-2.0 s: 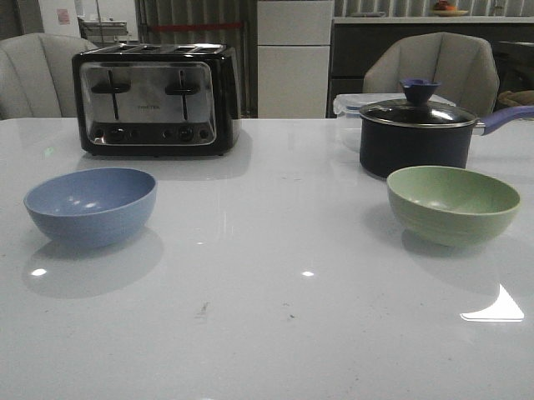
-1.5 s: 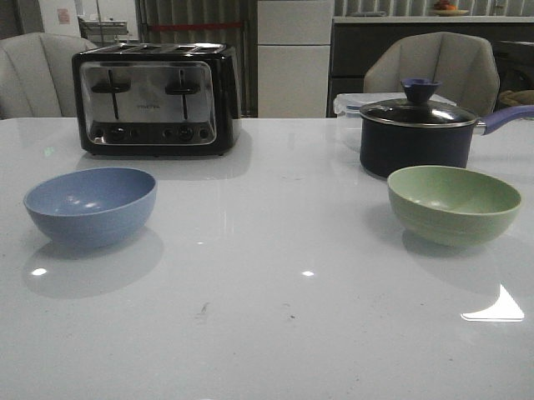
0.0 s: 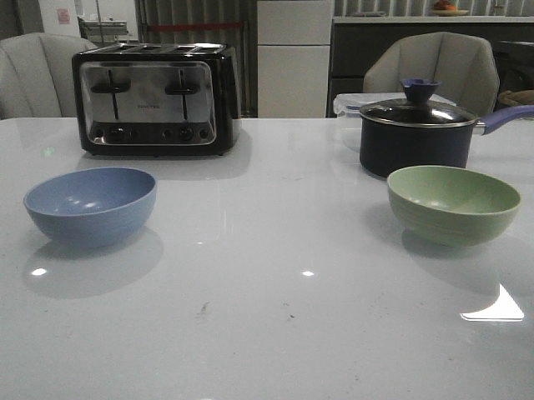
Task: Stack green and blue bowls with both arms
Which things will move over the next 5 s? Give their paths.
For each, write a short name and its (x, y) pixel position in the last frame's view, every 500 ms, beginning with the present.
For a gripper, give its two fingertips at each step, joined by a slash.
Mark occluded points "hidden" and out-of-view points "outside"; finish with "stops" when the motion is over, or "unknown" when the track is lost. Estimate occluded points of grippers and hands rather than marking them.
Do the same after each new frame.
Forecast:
green bowl: (454, 206) (454, 206) (454, 206) (458, 198) (371, 210) (268, 243) (254, 267) stops
robot's left gripper: outside outside outside outside outside outside outside outside outside outside outside/(13, 169)
robot's right gripper: outside outside (494, 200)/outside (502, 206)/(521, 207) (430, 146)/(447, 145) (313, 231)/(330, 227) (294, 258)/(326, 250) (322, 142)/(358, 134) (499, 110)/outside outside outside

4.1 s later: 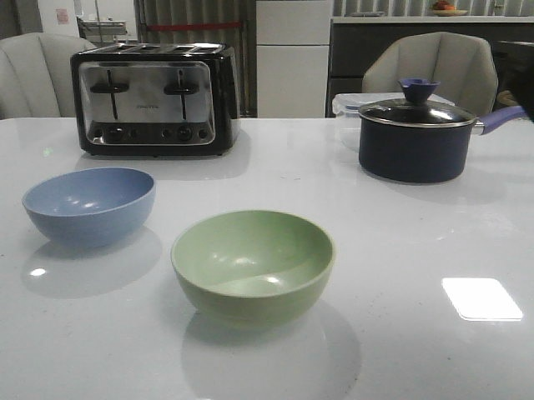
blue bowl: (90, 208) (90, 208) (87, 208) (83, 209) (91, 177) (162, 120) (248, 155) (250, 229) (249, 242) stops
robot's left gripper: outside outside outside/(28, 181) (19, 214)/(49, 214) (21, 196)/(33, 196) (107, 94)/(118, 94) (201, 144)/(211, 146) (211, 211)/(221, 214) (208, 206)/(237, 212) (140, 56)/(173, 57) outside
robot's right gripper: (528, 116)/outside outside outside stops

